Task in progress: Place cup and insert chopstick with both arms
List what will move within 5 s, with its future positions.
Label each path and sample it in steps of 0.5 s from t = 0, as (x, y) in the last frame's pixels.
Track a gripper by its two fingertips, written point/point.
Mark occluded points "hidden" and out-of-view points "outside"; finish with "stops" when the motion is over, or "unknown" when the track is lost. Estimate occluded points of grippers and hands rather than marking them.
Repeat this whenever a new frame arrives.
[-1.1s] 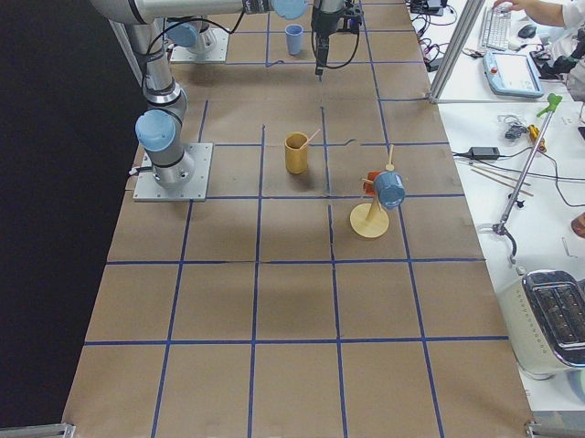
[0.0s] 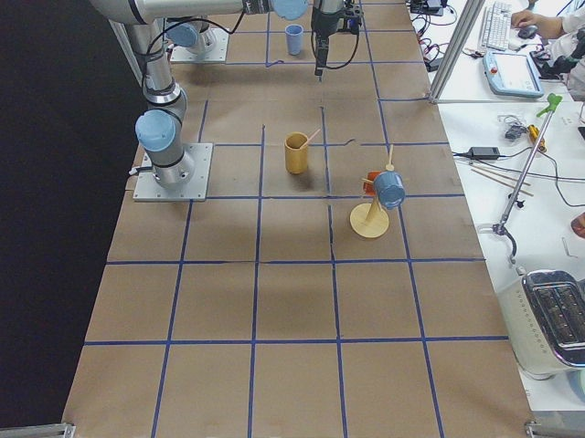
light blue cup: (293, 39) hidden hidden hidden hidden hidden hidden hidden hidden (322, 89) (322, 89)
pink chopstick: (305, 144) (305, 144) (305, 144) (305, 144) (303, 146) (302, 147) (303, 147) (307, 139) (308, 115) (310, 92) (318, 83)
right gripper: (319, 77)/(319, 74) (325, 98)/(325, 95) (332, 118)/(332, 116) (323, 137)/(322, 133) (315, 144)/(314, 140) (315, 142)/(314, 139) (319, 136)/(317, 133) (326, 123)/(324, 120) (330, 98)/(329, 95) (334, 73)/(333, 71) (342, 66)/(341, 63)
left gripper: outside outside outside (292, 30)/(292, 26) (293, 31)/(293, 27) (295, 31)/(295, 27) (297, 30)/(297, 26) outside outside (322, 88)/(321, 80) outside

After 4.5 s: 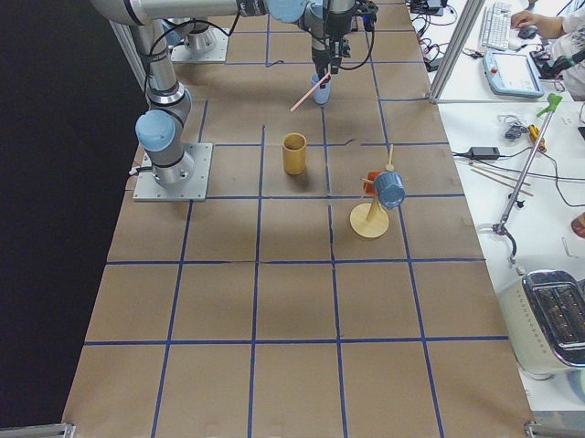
pink chopstick: (310, 92) (317, 83) (324, 75) (333, 64) (342, 52) (338, 61) (335, 70) (332, 78) stops
right gripper: (334, 74)/(333, 71) (341, 66)/(341, 64) (349, 59)/(349, 56) (356, 48)/(356, 45) (363, 36)/(363, 34) (358, 48)/(358, 45) (354, 59)/(354, 57) (350, 66)/(350, 64) (346, 57)/(346, 55) (336, 57)/(336, 54) (318, 70)/(318, 67)

